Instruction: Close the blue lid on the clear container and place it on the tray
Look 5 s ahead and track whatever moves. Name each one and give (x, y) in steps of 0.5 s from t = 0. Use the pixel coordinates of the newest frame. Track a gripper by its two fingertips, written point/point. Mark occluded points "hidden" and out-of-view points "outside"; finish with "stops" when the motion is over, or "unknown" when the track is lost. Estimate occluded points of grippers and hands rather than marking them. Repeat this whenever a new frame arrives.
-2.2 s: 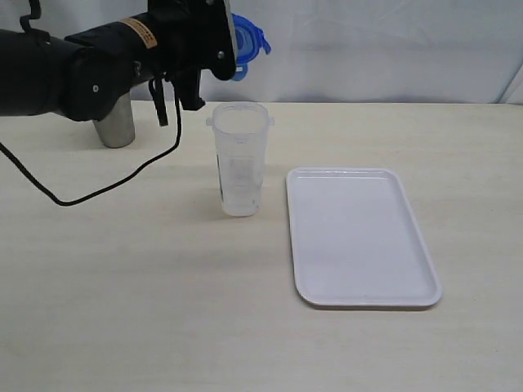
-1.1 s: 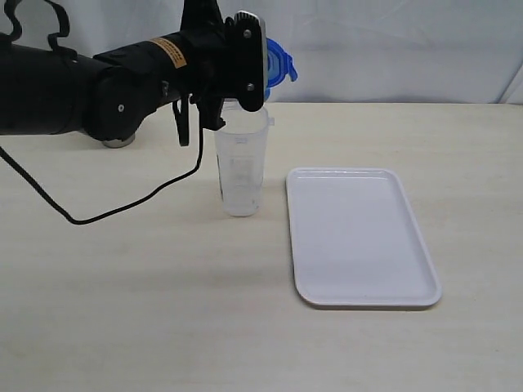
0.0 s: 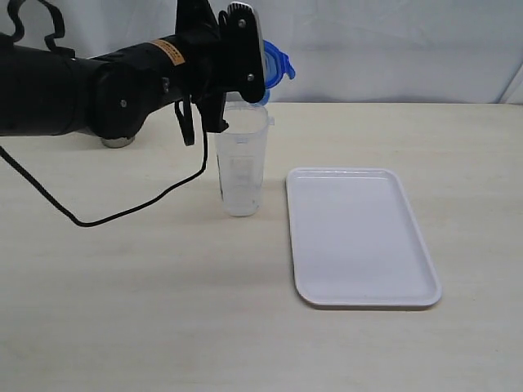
blue lid: (254, 65) (256, 79) (254, 74) (255, 59) (253, 72) (253, 65) (251, 67) (250, 68) (249, 69) (248, 69) (248, 73)
robot's left gripper: (248, 39)/(248, 42) (252, 56)/(252, 59) (247, 47)/(247, 50) (247, 37)/(247, 40) (245, 43)/(245, 46) (241, 34)/(242, 38) (241, 49)/(242, 52) (237, 12)/(237, 15) (245, 46)/(246, 49) (235, 45)/(236, 48) (237, 56)/(237, 59)

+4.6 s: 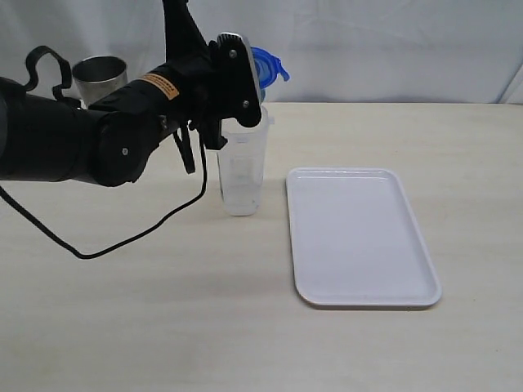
blue lid: (248, 69) (248, 74) (249, 78) (250, 82) (258, 82) (248, 83) (247, 90) (247, 96) (245, 100) (245, 104) (245, 107)
robot's left gripper: (236, 50)/(236, 53) (236, 51)/(237, 54) (236, 62)/(236, 65) (243, 62)/(243, 65) (255, 62)/(255, 65) (245, 64)/(245, 67) (245, 72)/(245, 75) (247, 83)/(247, 86) (244, 94)/(244, 97) (242, 105)/(242, 108) (243, 117)/(243, 120)

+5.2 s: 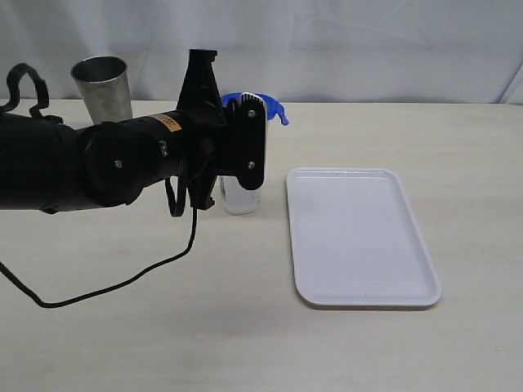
robot's left gripper: (242, 118)/(242, 121) (240, 119)/(240, 122) (242, 127)/(242, 130) (241, 121)/(240, 123) (236, 125)/(236, 128) (237, 129)/(237, 132) (237, 130)/(237, 132) (237, 129)/(237, 133) (238, 118)/(237, 150) (238, 122)/(237, 158) (237, 117)/(237, 159)

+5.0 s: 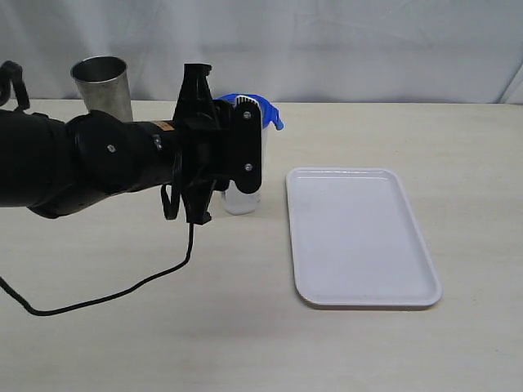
robot's left gripper: (237, 117)/(237, 159) (234, 105)/(245, 150) (189, 88)/(189, 89) (165, 53)/(165, 53) (180, 103)/(180, 103) (204, 101)/(204, 101) (205, 112)/(205, 112) (206, 117)/(206, 117) (204, 122)/(204, 122) (203, 105)/(203, 105) (208, 111)/(208, 111)

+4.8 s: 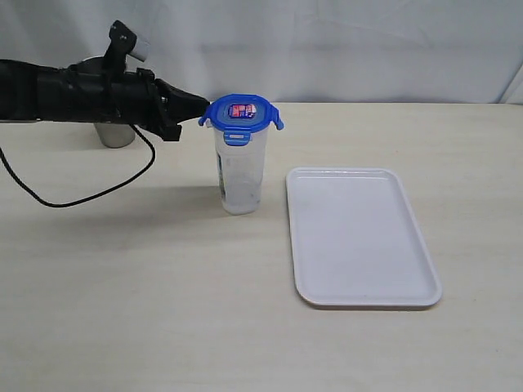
robot's left gripper: (207, 106)/(207, 106) (207, 118)/(207, 118) (207, 123)/(207, 123) (201, 122)/(201, 122) (204, 117)/(204, 117) (206, 123)/(206, 123) (205, 125)/(205, 125) (195, 129)/(195, 129) (182, 125)/(182, 125) (175, 120)/(175, 120) (103, 58)/(103, 58)

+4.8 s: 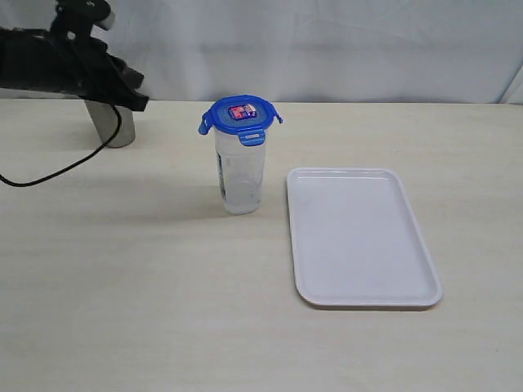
robot's left gripper: (142, 80)/(142, 80) (105, 70)/(105, 70) (169, 88)/(169, 88) (181, 117)/(181, 117) (198, 151)/(198, 151) (197, 140)/(197, 140) (203, 139)/(203, 139) (201, 137)/(201, 137) (197, 131)/(197, 131) (196, 136)/(196, 136) (196, 136)/(196, 136)
robot's right gripper: outside outside (415, 35)/(417, 35) (355, 91)/(357, 92) (324, 113)/(326, 113) (307, 87)/(309, 86) (287, 105)/(289, 104) (278, 113)/(280, 112) (278, 117)/(280, 116) (283, 117)/(285, 116) (284, 110)/(286, 109)

